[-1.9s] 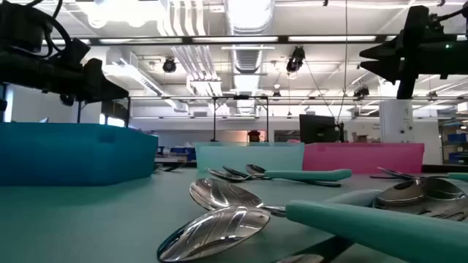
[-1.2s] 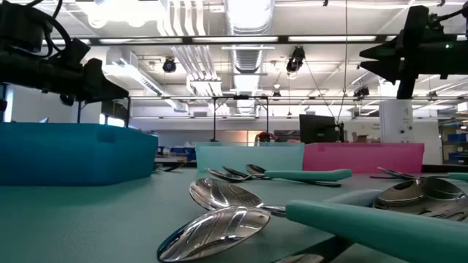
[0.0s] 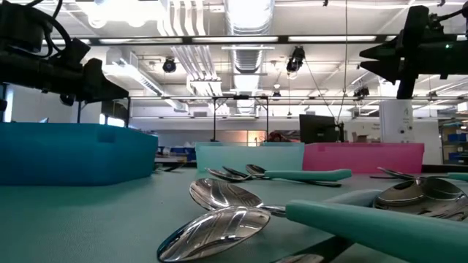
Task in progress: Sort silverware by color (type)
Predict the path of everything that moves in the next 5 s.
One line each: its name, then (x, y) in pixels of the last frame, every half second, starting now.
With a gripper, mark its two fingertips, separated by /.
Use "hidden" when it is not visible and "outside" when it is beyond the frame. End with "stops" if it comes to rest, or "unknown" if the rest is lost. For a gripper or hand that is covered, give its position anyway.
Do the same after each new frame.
robot's right gripper: (356, 65)/(357, 73) (356, 65)/(357, 73) (356, 65)/(357, 73) (356, 65)/(357, 73) (356, 64)/(357, 71) (352, 84)/(354, 91) (344, 88)/(347, 94) (337, 104)/(341, 108) (344, 125)/(350, 127) (395, 146)/(403, 148) (441, 158)/(446, 160)

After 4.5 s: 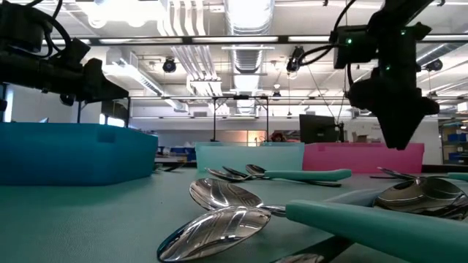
teal-handled utensil: (434, 176) (434, 176) (434, 176) (428, 168) (399, 152) (369, 136) (359, 136) hidden hidden hidden hidden
robot's left gripper: (124, 97)/(127, 96) (124, 97)/(127, 96) (124, 97)/(127, 96) (124, 97)/(127, 96) (124, 97)/(127, 96) (124, 97)/(127, 96) (124, 97)/(127, 96) (126, 91)/(129, 88) (134, 51)/(135, 45) (148, 98)/(151, 97) (138, 138)/(138, 141)
robot's right gripper: (395, 146)/(403, 148) (441, 158)/(446, 160) (464, 188)/(464, 186) (440, 162)/(440, 162) (350, 107)/(350, 107) (344, 117)/(344, 116) (354, 135)/(354, 134) (348, 135)/(349, 132) (336, 126)/(338, 123) (341, 126)/(342, 123) (342, 127)/(343, 124)

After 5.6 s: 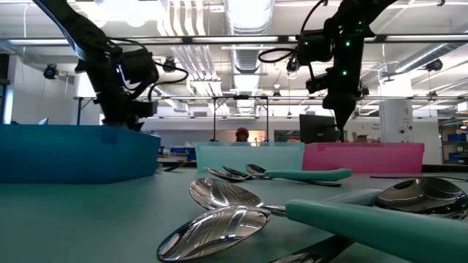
robot's left gripper: (137, 155)/(133, 159) (118, 149)/(115, 149) (126, 142)/(124, 143) (126, 147)/(124, 149) (128, 159)/(121, 163) (134, 164)/(129, 168) (136, 164)/(134, 165) (140, 163)/(137, 165) (139, 166)/(134, 169) (138, 159)/(133, 160) (138, 163)/(132, 165)
robot's right gripper: (341, 127)/(343, 125) (341, 127)/(343, 125) (341, 127)/(342, 124) (345, 131)/(346, 128) stops

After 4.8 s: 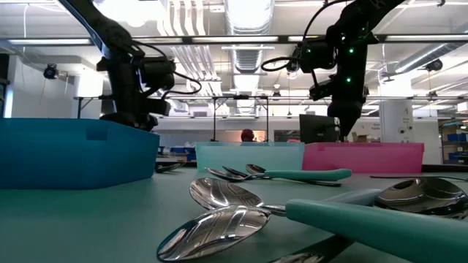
teal-handled spoon: (143, 169) (143, 169) (144, 169) (168, 145) (202, 118) (217, 97) (230, 79) (234, 71) (238, 63) (246, 61) (256, 63)
mint green plastic bin: (250, 157) (250, 157) (250, 157) (260, 157) stops
robot's left gripper: (141, 159)/(136, 161) (138, 169)/(135, 172) (137, 171)/(137, 172) (175, 142)/(175, 142) (208, 114)/(209, 114) (229, 82)/(230, 82) (234, 77)/(235, 77) (235, 73)/(236, 72) (242, 58)/(242, 57) (250, 61)/(251, 60) (253, 64)/(254, 62)
robot's right gripper: (346, 134)/(347, 131) (346, 134)/(347, 131) (346, 134)/(347, 131) (334, 133)/(336, 130) (272, 117)/(274, 118) (252, 82)/(253, 85) (247, 69)/(250, 75) (242, 55)/(245, 63) (241, 50)/(244, 58) (241, 51)/(242, 53) (244, 53)/(244, 53)

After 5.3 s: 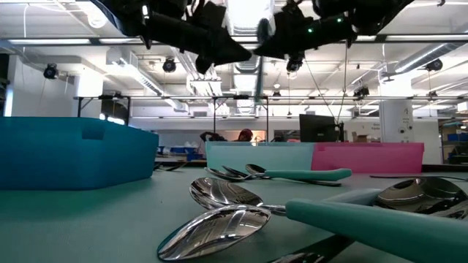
teal-handled spoon: (261, 60) (288, 71) (309, 80) (329, 97) hidden hidden hidden hidden hidden hidden hidden
robot's left gripper: (248, 57)/(249, 56) (231, 60)/(231, 58) (191, 40)/(192, 39) (175, 20)/(176, 19) (120, 87)/(120, 87) (110, 114)/(110, 114) (136, 130)/(137, 132) (142, 139)/(144, 142) (143, 146)/(141, 150) (148, 160)/(145, 163) (144, 164)/(141, 167)
robot's right gripper: (255, 53)/(255, 53) (280, 64)/(280, 64) (301, 77)/(302, 77) (323, 97)/(323, 97) (332, 116)/(334, 114) (334, 118)/(336, 116) (337, 121)/(339, 118) stops

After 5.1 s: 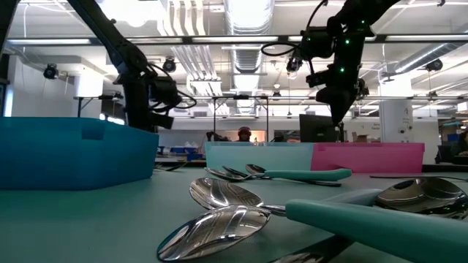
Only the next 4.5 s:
gray-handled utensil: hidden hidden hidden hidden hidden (186, 99) (218, 58) (240, 39) (248, 37) (249, 35)
robot's left gripper: (145, 163)/(142, 165) (138, 162)/(135, 163) (137, 167)/(136, 169) (133, 173)/(133, 174) (149, 155)/(149, 155) (196, 92)/(196, 92) (226, 41)/(226, 41) (242, 30)/(242, 30) (251, 24)/(251, 24) (252, 23)/(252, 22)
robot's right gripper: (337, 123)/(339, 121) (336, 123)/(338, 120) (335, 122)/(337, 120) (335, 122)/(337, 120) (335, 123)/(337, 120) (311, 120)/(314, 119) (246, 60)/(248, 64) (242, 51)/(245, 59) (242, 50)/(244, 57) (243, 53)/(243, 54)

